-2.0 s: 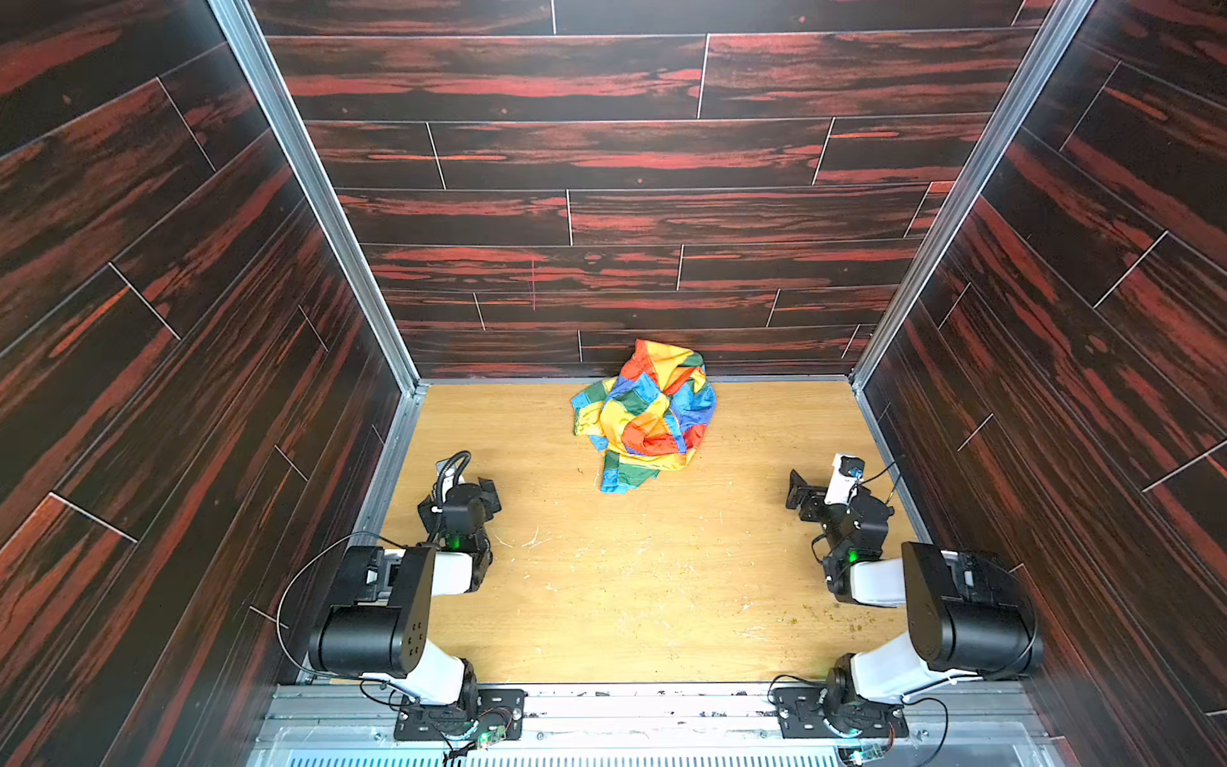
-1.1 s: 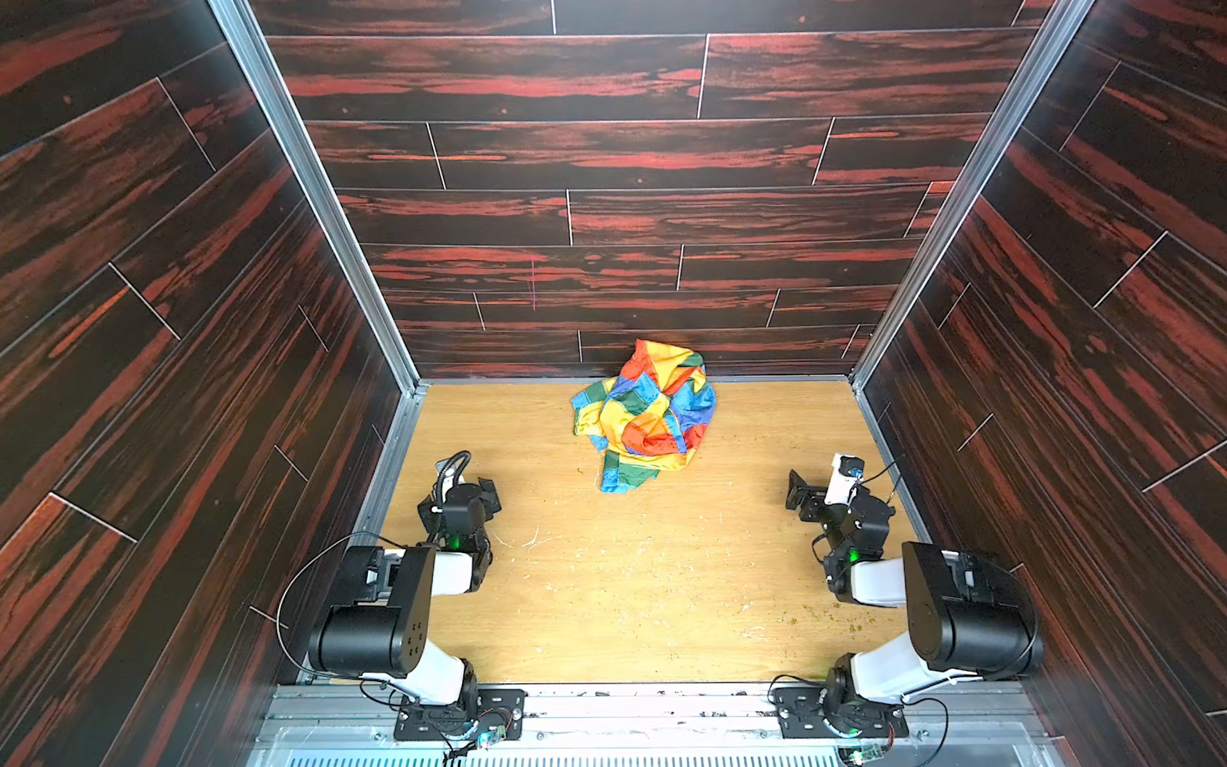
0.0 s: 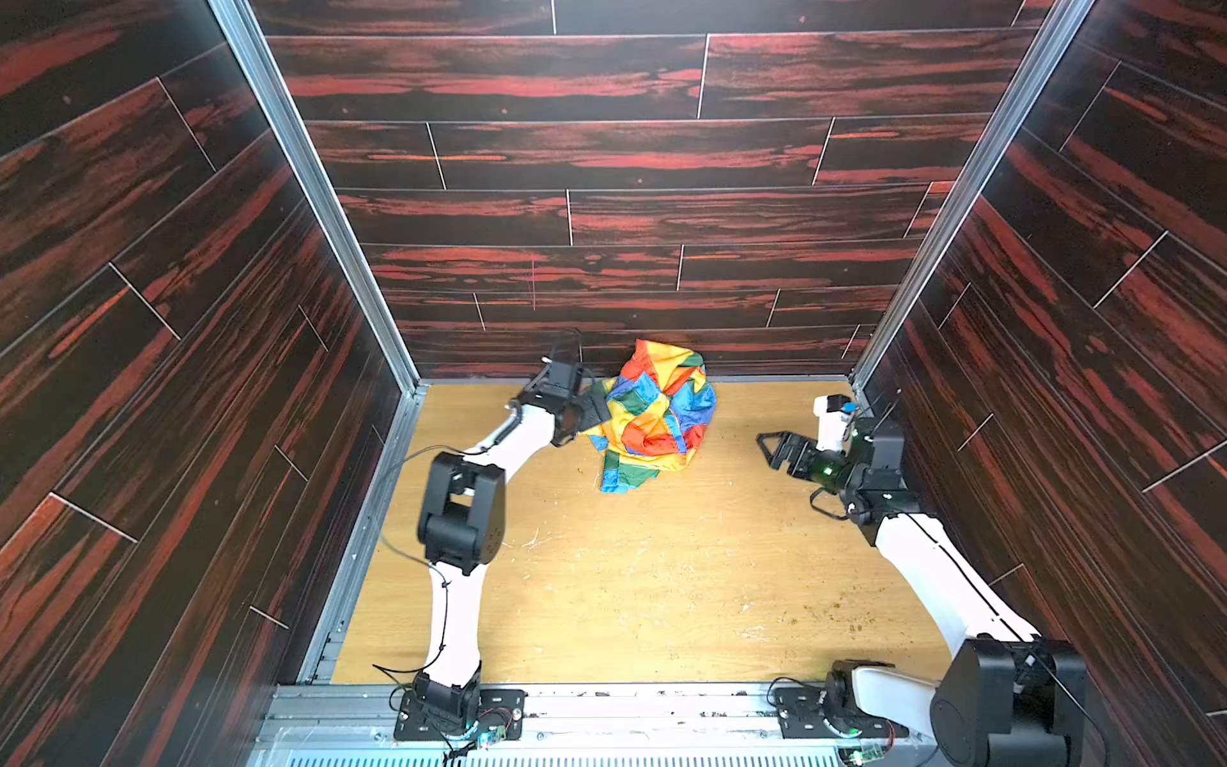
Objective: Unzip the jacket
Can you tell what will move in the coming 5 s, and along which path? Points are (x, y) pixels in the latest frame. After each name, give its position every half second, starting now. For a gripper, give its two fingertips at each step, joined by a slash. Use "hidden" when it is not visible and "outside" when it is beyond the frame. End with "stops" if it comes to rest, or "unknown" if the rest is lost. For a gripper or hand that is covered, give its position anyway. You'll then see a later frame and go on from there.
rainbow striped hooded jacket: (648, 414) (650, 414) (650, 430) (631, 450) (624, 460) (626, 470) (641, 461) (692, 460) (744, 476) stops
robot's left gripper: (570, 427)/(605, 411) (632, 427)/(634, 426) (641, 376)/(641, 376) (630, 372)/(630, 372) (614, 381)/(614, 381) (552, 385)/(610, 385) (554, 482)/(602, 503) (592, 465)/(633, 496) (645, 420)/(683, 449) (669, 444)/(700, 480) (671, 445)/(674, 447)
robot's right gripper: (758, 437)/(792, 446) (726, 464)/(762, 467) (698, 465)/(735, 445) (642, 471)/(676, 434) (652, 396)/(668, 382) (668, 398)/(668, 398) (690, 392)/(690, 392) (762, 304)/(762, 304) (807, 295)/(807, 295) stops

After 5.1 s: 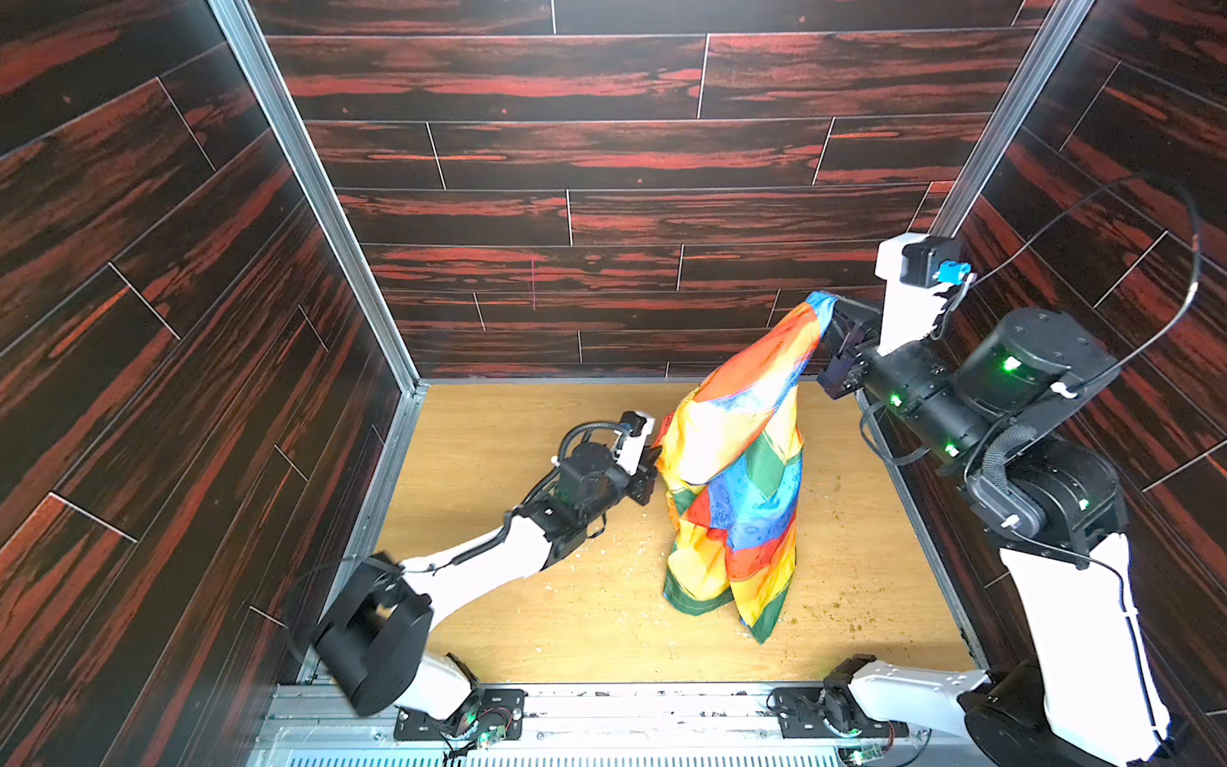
rainbow striped hooded jacket: (736, 476) (712, 500) (688, 525) (663, 550) (663, 543) (663, 543) (677, 539) (719, 529) (736, 525) stops
robot's left gripper: (660, 447)/(660, 447) (566, 452)/(566, 452) (577, 461)/(577, 461) (525, 466)/(559, 476) (509, 474)/(546, 474) (523, 534)/(556, 526) (541, 547)/(573, 537) (551, 523)/(584, 511) (595, 555)/(631, 545) (616, 566)/(627, 563) (586, 539)/(586, 539)
robot's right gripper: (815, 296)/(815, 296) (952, 361)/(952, 361) (933, 279)/(933, 279) (715, 380)/(745, 376) (748, 446)/(780, 453) (747, 538)/(767, 544) (776, 517)/(776, 517) (827, 477)/(827, 477) (815, 483)/(846, 482) (795, 483)/(822, 485) (788, 486)/(812, 488)

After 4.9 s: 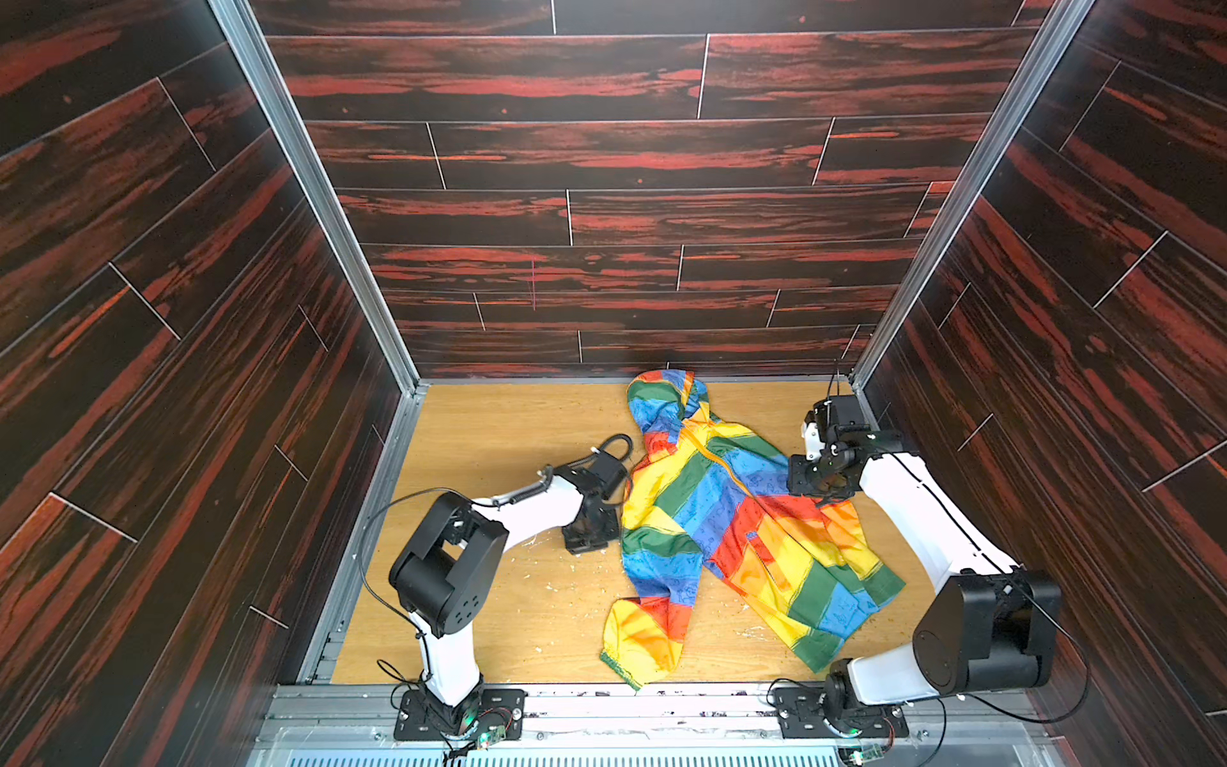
rainbow striped hooded jacket: (736, 525) (736, 525) (736, 525) (735, 525) (727, 526) (694, 528) (654, 533) stops
robot's left gripper: (600, 546)/(600, 546) (572, 565)/(602, 562) (599, 605)/(630, 603) (617, 615)/(626, 614) (573, 596)/(573, 596) (475, 564)/(475, 564) (428, 526)/(457, 503) (548, 574)/(580, 562) (632, 590)/(663, 582) (646, 610)/(675, 602) (620, 632)/(649, 624)
robot's right gripper: (789, 485)/(813, 487) (767, 492)/(794, 495) (750, 491)/(773, 493) (751, 491)/(772, 493) (748, 498)/(764, 499) (722, 500)/(737, 502) (727, 504)/(751, 505) (726, 534)/(752, 537) (728, 547)/(752, 550) stops

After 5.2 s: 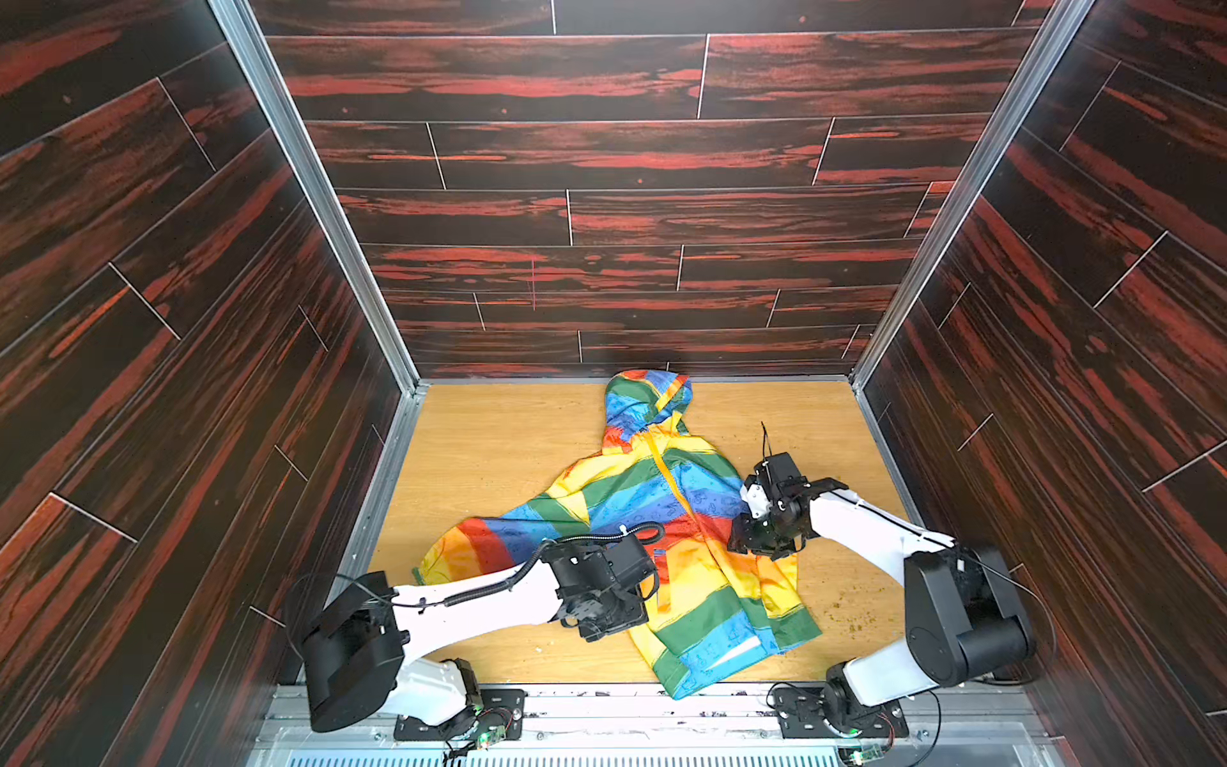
rainbow striped hooded jacket: (654, 533) (654, 533) (654, 533) (654, 533) (643, 531) (633, 529) (625, 535) (625, 535) (626, 535) (649, 536) (663, 539)
robot's left gripper: (611, 627)/(641, 617) (631, 628)/(662, 616) (656, 641)/(683, 627) (661, 659)/(685, 642) (668, 663)/(668, 662) (605, 622)/(605, 622) (520, 619)/(541, 600) (501, 555)/(533, 536) (573, 528)/(594, 518) (589, 526)/(589, 526) (586, 541)/(586, 541)
robot's right gripper: (729, 548)/(752, 551) (737, 518)/(760, 520) (744, 524)/(767, 525) (747, 521)/(769, 522) (747, 520)/(769, 521) (742, 521)/(763, 522) (730, 547)/(754, 551) (753, 541)/(780, 548) (747, 558)/(765, 561) (786, 532)/(786, 532) (821, 495)/(821, 495)

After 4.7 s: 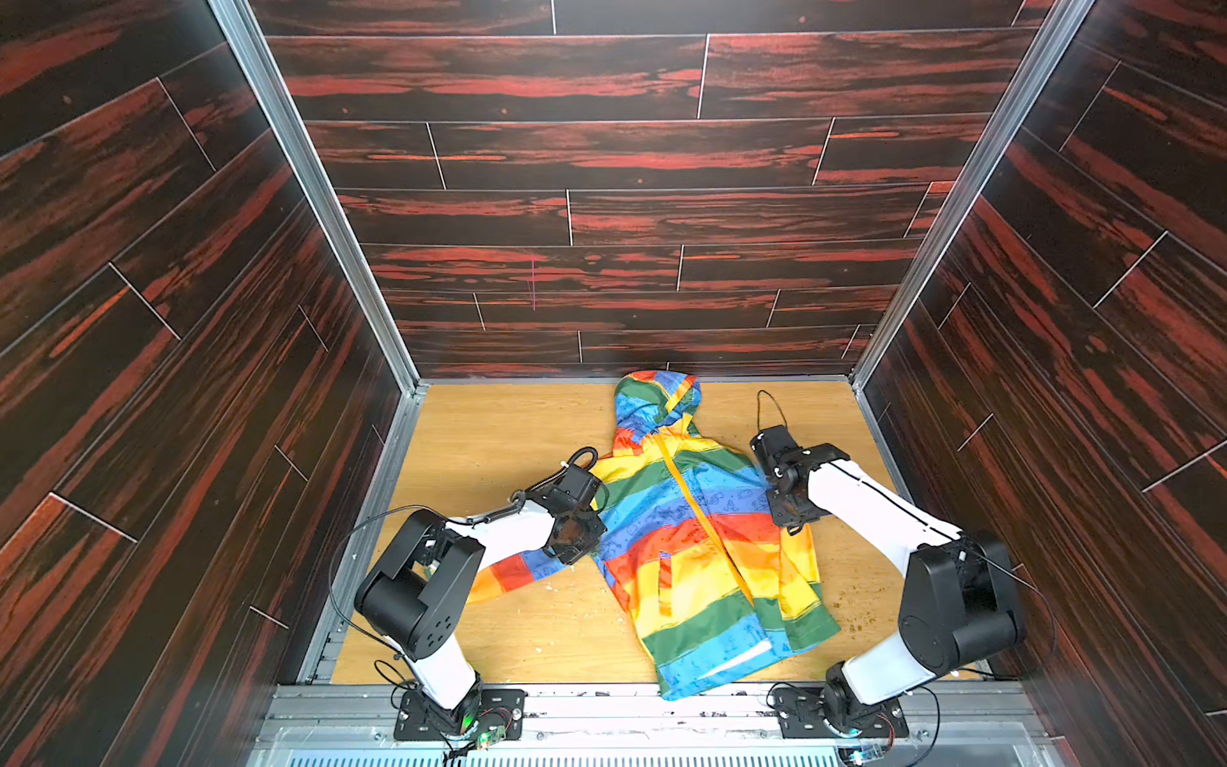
robot's left gripper: (592, 543)/(592, 543) (567, 536)/(567, 536) (515, 515)/(527, 509) (512, 492)/(538, 478) (531, 501)/(556, 487) (533, 507)/(558, 494) (533, 513)/(557, 500) (533, 518)/(556, 506) (525, 526)/(551, 514) (515, 544)/(544, 533) (543, 559)/(570, 546)
robot's right gripper: (806, 514)/(806, 514) (827, 472)/(827, 472) (763, 458)/(776, 447) (820, 487)/(861, 496) (822, 506)/(836, 539) (829, 496)/(826, 523) (819, 518)/(818, 525) (872, 476)/(872, 476) (853, 534)/(854, 535) (901, 518)/(916, 548) (794, 524)/(814, 543)

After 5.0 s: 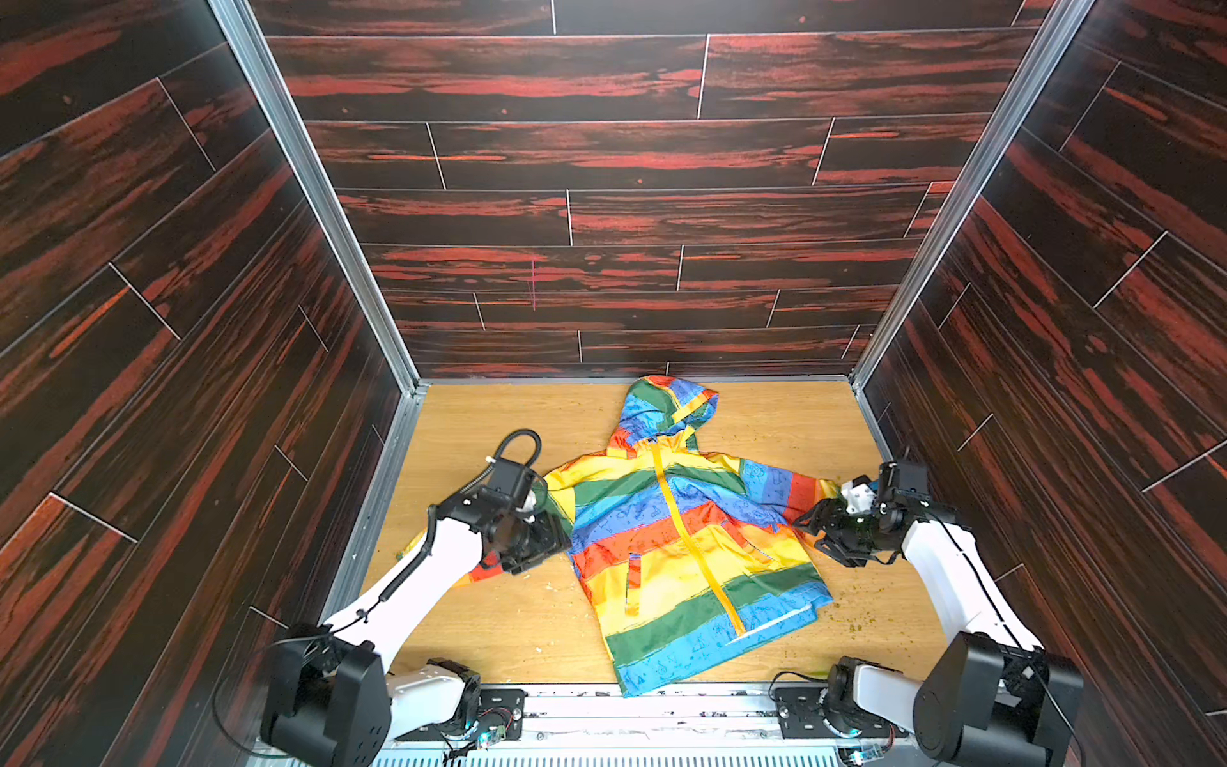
robot's left gripper: (543, 559)/(570, 545) (561, 619)/(588, 603) (599, 627)/(612, 621) (545, 621)/(545, 621) (514, 574)/(545, 556) (571, 464)/(611, 458) (617, 415)/(655, 419) (626, 406)/(662, 416) (629, 416)/(643, 417) (600, 399)/(608, 395) (636, 415)/(663, 419)
robot's right gripper: (794, 524)/(814, 543) (776, 545)/(796, 563) (774, 551)/(797, 567) (758, 568)/(766, 572) (755, 563)/(758, 564) (706, 451)/(724, 455) (721, 440)/(738, 445) (738, 433)/(753, 439) (738, 449)/(751, 455) (727, 445)/(737, 451) (722, 443)/(739, 453)

